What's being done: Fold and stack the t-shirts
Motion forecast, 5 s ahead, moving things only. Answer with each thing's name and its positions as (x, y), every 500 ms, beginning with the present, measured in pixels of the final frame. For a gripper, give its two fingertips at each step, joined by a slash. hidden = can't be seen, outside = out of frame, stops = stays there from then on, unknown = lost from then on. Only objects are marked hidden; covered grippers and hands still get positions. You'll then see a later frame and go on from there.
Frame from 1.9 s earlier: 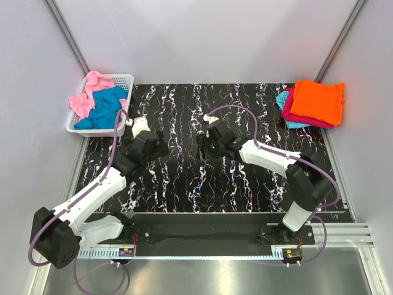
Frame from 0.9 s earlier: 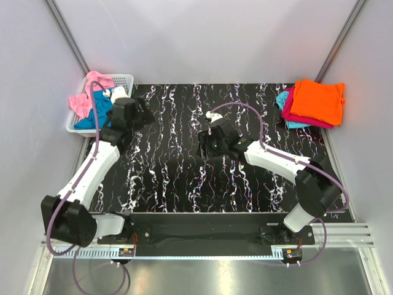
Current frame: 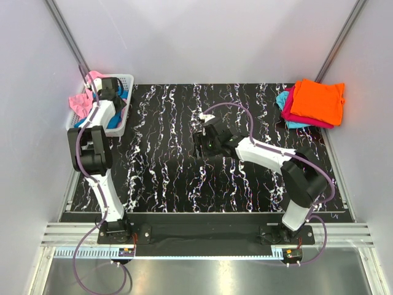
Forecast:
blue t-shirt: (104, 109) (104, 109) (104, 109) (104, 109) (119, 101) (195, 115) (248, 175) (258, 192) stops
robot's left gripper: (112, 113)/(118, 107) (111, 109)/(114, 107) (111, 115)/(117, 110) (114, 112)/(114, 112) (125, 69)/(125, 69) (206, 63)/(207, 63) (142, 85)/(173, 84) (176, 125)/(201, 125) (186, 178)/(206, 176) (193, 186)/(207, 184) (194, 187)/(206, 186)
robot's right gripper: (194, 155)/(206, 152) (195, 155)/(206, 152) (195, 154)/(206, 151) (195, 154)/(206, 151) (207, 143)/(219, 143) (256, 128)/(269, 134) (258, 133)/(272, 139) (249, 138)/(265, 143) (245, 155)/(260, 158) (244, 159)/(258, 162) (244, 159)/(258, 162)

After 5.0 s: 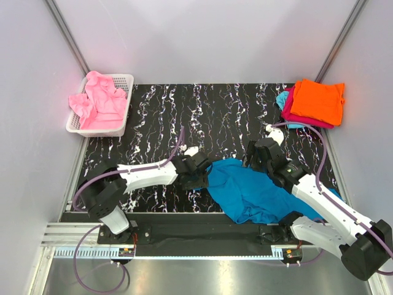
blue t-shirt: (258, 192) (258, 192) (257, 191) (246, 186) (241, 187) (239, 189) (239, 189) (239, 189) (238, 189) (238, 189) (234, 181)
robot's left gripper: (194, 187)/(206, 186) (192, 189)/(199, 188) (192, 185)/(192, 185) (163, 139)/(163, 139) (146, 142)/(146, 142) (142, 156)/(142, 156) (142, 156)/(142, 156) (142, 154)/(142, 154) (143, 145)/(143, 145) stops
robot's right gripper: (244, 159)/(258, 162) (244, 159)/(258, 162) (244, 159)/(258, 162) (244, 160)/(259, 163) (248, 162)/(263, 165) (240, 165)/(253, 167) (242, 178)/(248, 180) (243, 165)/(243, 165) (239, 149)/(246, 150) (237, 172)/(244, 173) (239, 172)/(239, 172)

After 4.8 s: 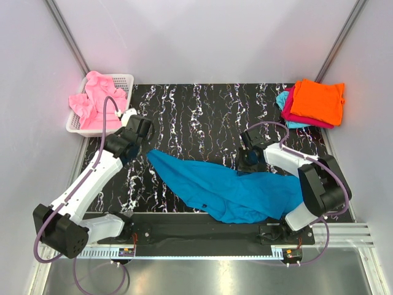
blue t-shirt: (238, 189) (225, 164) (213, 126) (209, 149) (205, 173) (204, 184) (204, 184) (204, 184) (204, 184) (209, 170) (211, 156)
robot's left gripper: (143, 148)/(143, 148) (141, 135)/(141, 135) (121, 79)/(121, 79) (121, 107)/(121, 107) (123, 172)/(123, 172) (123, 176)/(123, 176) (123, 176)/(123, 176) (123, 176)/(123, 176) (123, 176)/(123, 176) (123, 165)/(123, 165) (127, 129)/(127, 129)
robot's right gripper: (238, 174)/(238, 174) (246, 137)/(246, 137) (264, 120)/(264, 120) (254, 149)/(254, 149) (243, 165)/(259, 170) (238, 174)/(248, 176) (233, 166)/(243, 168) (231, 164)/(239, 166) (234, 169)/(234, 169) (245, 142)/(245, 142) (265, 120)/(265, 120)

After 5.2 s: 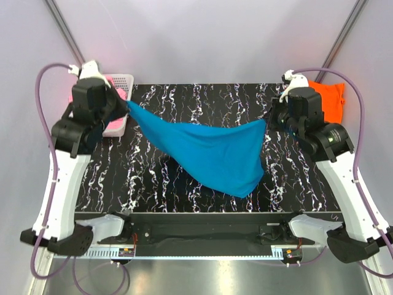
blue t-shirt: (209, 151) (202, 127) (160, 140) (120, 161) (104, 177) (100, 185) (112, 184) (131, 187) (153, 194) stops
robot's left gripper: (125, 101)/(125, 101) (113, 70)/(113, 70) (96, 80)/(96, 80) (75, 111)/(75, 111) (106, 125)/(106, 125) (119, 126)/(119, 126) (174, 141)/(174, 141) (160, 156)/(160, 156) (144, 153)/(144, 153) (131, 150)/(131, 150) (127, 151)/(127, 151)
robot's right gripper: (265, 116)/(265, 116) (280, 99)/(280, 99) (307, 95)/(307, 95) (311, 112)/(311, 112) (240, 150)/(241, 150) (209, 169)/(210, 169) (208, 164)/(208, 164) (197, 166)/(198, 166) (185, 177)/(187, 177) (188, 192)/(192, 191) (189, 200)/(193, 199)

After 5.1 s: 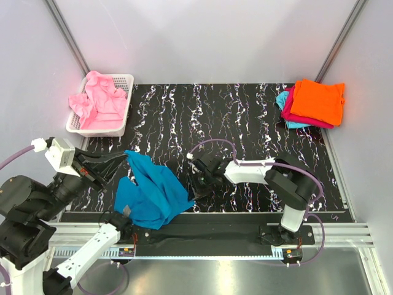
blue t-shirt: (152, 194) (156, 191) (167, 185) (185, 174) stops
robot's left gripper: (127, 151)/(127, 151) (125, 149)/(125, 149) (110, 140)/(110, 140) (99, 131)/(99, 131) (106, 133)/(106, 133) (112, 136)/(112, 136) stops
robot's right gripper: (190, 200)/(193, 200) (191, 204)/(191, 204) (225, 150)/(225, 150) (275, 130)/(276, 130) (239, 146)/(257, 144) (214, 186)/(223, 185) (202, 196)/(210, 196) (196, 201)/(203, 201) (199, 201)/(199, 201) (207, 196)/(207, 196) (211, 185)/(211, 185)

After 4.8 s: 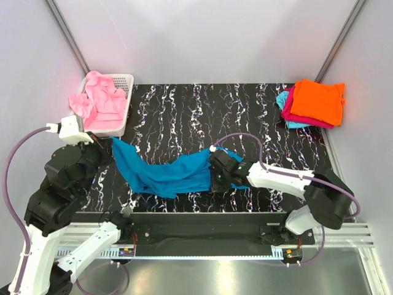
blue t-shirt: (181, 172) (183, 175) (185, 177) (187, 179) (187, 179) (187, 179) (187, 179) (183, 170) (186, 151) (210, 147) (192, 163)
robot's left gripper: (112, 138)/(112, 138) (110, 137)/(110, 137) (105, 132)/(105, 132) (107, 138)/(107, 138) (108, 140)/(108, 140) (108, 140)/(108, 140) (107, 141)/(107, 141) (106, 140)/(106, 140) (98, 110)/(98, 110) (71, 105)/(71, 105) (62, 90)/(62, 90)
robot's right gripper: (210, 191)/(210, 191) (222, 162)/(222, 162) (250, 133)/(250, 133) (229, 185)/(234, 184) (219, 206)/(227, 205) (215, 209)/(223, 209) (213, 209)/(213, 209) (225, 181)/(225, 181) (279, 119)/(279, 119) (315, 107)/(315, 107) (310, 109)/(310, 109)

